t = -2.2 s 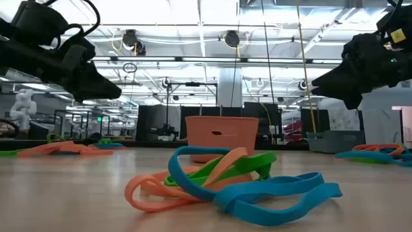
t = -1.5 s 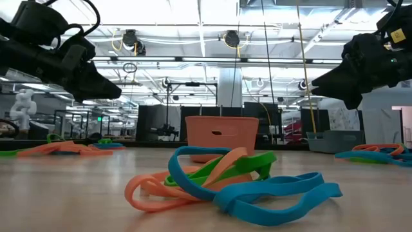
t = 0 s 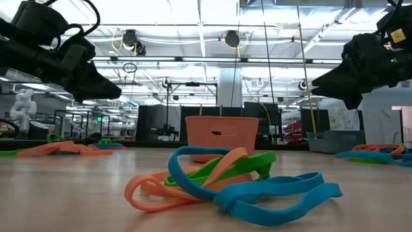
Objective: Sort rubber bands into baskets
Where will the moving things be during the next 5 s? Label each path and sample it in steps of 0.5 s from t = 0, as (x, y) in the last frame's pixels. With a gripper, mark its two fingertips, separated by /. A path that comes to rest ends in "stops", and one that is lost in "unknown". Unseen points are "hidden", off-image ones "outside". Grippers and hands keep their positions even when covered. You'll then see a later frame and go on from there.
blue rubber band: (364, 156) (364, 156) (364, 156) (364, 156) (364, 156) (364, 156) (364, 156) (364, 156) (369, 155) (374, 153) (366, 148)
robot's left gripper: (120, 95)/(120, 91) (121, 93)/(123, 83) (126, 73)/(125, 62) (146, 43)/(143, 33) (162, 36)/(157, 28) (173, 22)/(169, 13) (175, 36)/(171, 28) (176, 53)/(172, 46) (159, 77)/(156, 73) (159, 73)/(157, 69) (160, 73)/(157, 69)
robot's right gripper: (311, 86)/(311, 93) (310, 83)/(310, 91) (307, 57)/(306, 66) (298, 41)/(295, 53) (333, 26)/(325, 45) (364, 120)/(364, 119) (358, 144)/(359, 140) (351, 144)/(353, 141) (367, 155)/(368, 151) (368, 158)/(368, 158) (361, 142)/(361, 142)

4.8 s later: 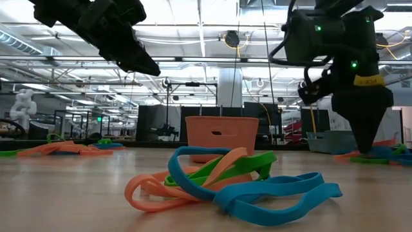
blue rubber band: (377, 152) (349, 143) (350, 159) (350, 159) (350, 159) (322, 141) (295, 124) hidden hidden hidden hidden
robot's left gripper: (160, 73)/(157, 69) (159, 73)/(157, 69) (159, 73)/(156, 68) (159, 73)/(156, 68) (159, 73)/(156, 68) (159, 73)/(156, 68) (150, 67)/(145, 62) (147, 50)/(140, 42) (147, 50)/(140, 42) (155, 46)/(149, 37) (162, 49)/(155, 39)
robot's right gripper: (367, 149)/(367, 149) (354, 142)/(354, 141) (338, 143)/(339, 143) (340, 154)/(341, 151) (333, 158)/(334, 156) (339, 160)/(339, 160) (280, 112)/(280, 112) (213, 86)/(213, 86) (216, 116)/(218, 117) (242, 96)/(245, 100) (257, 49)/(256, 58)

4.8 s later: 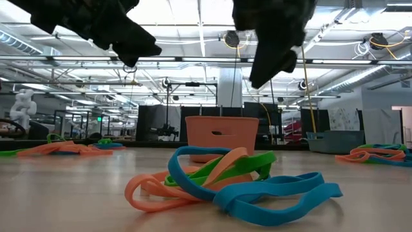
blue rubber band: (278, 201) (278, 201) (278, 201) (278, 201) (275, 179) (269, 83) (262, 27) (262, 53) (240, 83) (222, 105) hidden
blue rubber band: (276, 187) (276, 187) (276, 187) (276, 187) (272, 166) (283, 93) (267, 49) (212, 121) (185, 171) stops
robot's left gripper: (160, 51)/(154, 42) (163, 47)/(156, 38) (162, 49)/(155, 39) (162, 49)/(154, 40) (161, 51)/(154, 42) (161, 51)/(154, 42) (161, 51)/(154, 42) (161, 51)/(153, 42) (158, 57)/(150, 49) (140, 80)/(136, 76) (132, 89)/(131, 88)
robot's right gripper: (255, 80)/(256, 85) (304, 24)/(289, 38) (338, 109)/(299, 110) (345, 189)/(307, 179) (337, 184)/(336, 184) (279, 10)/(278, 10) outside (278, 75)/(278, 75) (213, 56)/(213, 56) (217, 108)/(217, 108) (216, 109)/(217, 110)

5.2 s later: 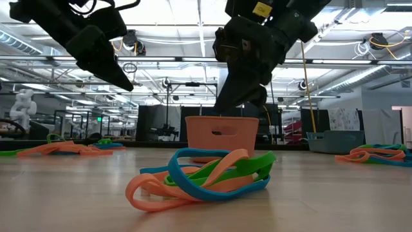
robot's left gripper: (132, 89)/(132, 88) (132, 89)/(132, 88) (132, 90)/(131, 89) (135, 91)/(134, 91) (118, 108)/(122, 110) (114, 125)/(119, 128) (109, 140)/(114, 144) (118, 136)/(123, 139) (114, 140)/(119, 143) stops
robot's right gripper: (217, 110)/(218, 112) (210, 79)/(212, 84) (201, 90)/(203, 93) (195, 111)/(196, 112) (186, 102)/(187, 104) (191, 92)/(190, 94) (182, 78)/(181, 81) stops

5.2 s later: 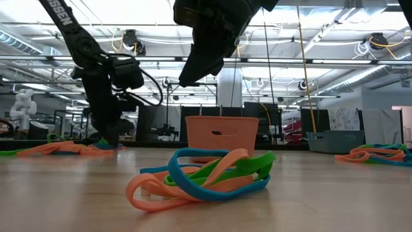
blue rubber band: (107, 146) (107, 146) (107, 146) (107, 146) (111, 138) (118, 125) (126, 112) (135, 76) (135, 65) stops
robot's left gripper: (113, 144)/(116, 147) (119, 142)/(122, 144) (114, 139)/(119, 145) (111, 142)/(115, 147) (117, 134)/(117, 134) (110, 117)/(110, 117) (130, 107)/(130, 107) (140, 69)/(140, 69) (142, 51)/(142, 51) (137, 51)/(137, 51) (136, 50)/(136, 50)
robot's right gripper: (183, 80)/(183, 84) (183, 80)/(183, 84) (183, 80)/(183, 84) (183, 80)/(183, 84) (185, 82)/(185, 85) (186, 82)/(186, 86) (168, 68)/(168, 72) (153, 56)/(153, 58) (147, 47)/(146, 48) (144, 44)/(143, 44) (144, 45)/(143, 45)

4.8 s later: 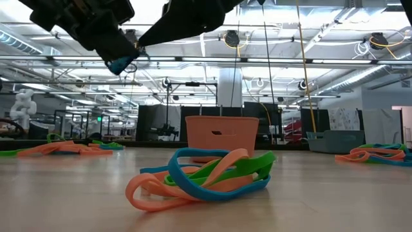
blue rubber band: (127, 61) (142, 64) (158, 68) (201, 96) hidden hidden hidden hidden hidden hidden hidden
robot's left gripper: (137, 54)/(137, 54) (137, 46)/(137, 46) (141, 48)/(137, 42) (134, 84)/(132, 79) (135, 84)/(132, 79) (134, 85)/(132, 81) (126, 93)/(124, 89) (122, 95)/(119, 90) (139, 56)/(126, 42) (142, 34)/(124, 16) (127, 33)/(106, 14)
robot's right gripper: (143, 42)/(142, 43) (145, 47)/(145, 48) (152, 57)/(152, 57) (209, 102)/(209, 102) (218, 121)/(218, 121) (217, 122)/(217, 122) (218, 83)/(217, 87) (254, 40)/(246, 48) (325, 8)/(306, 23) outside outside

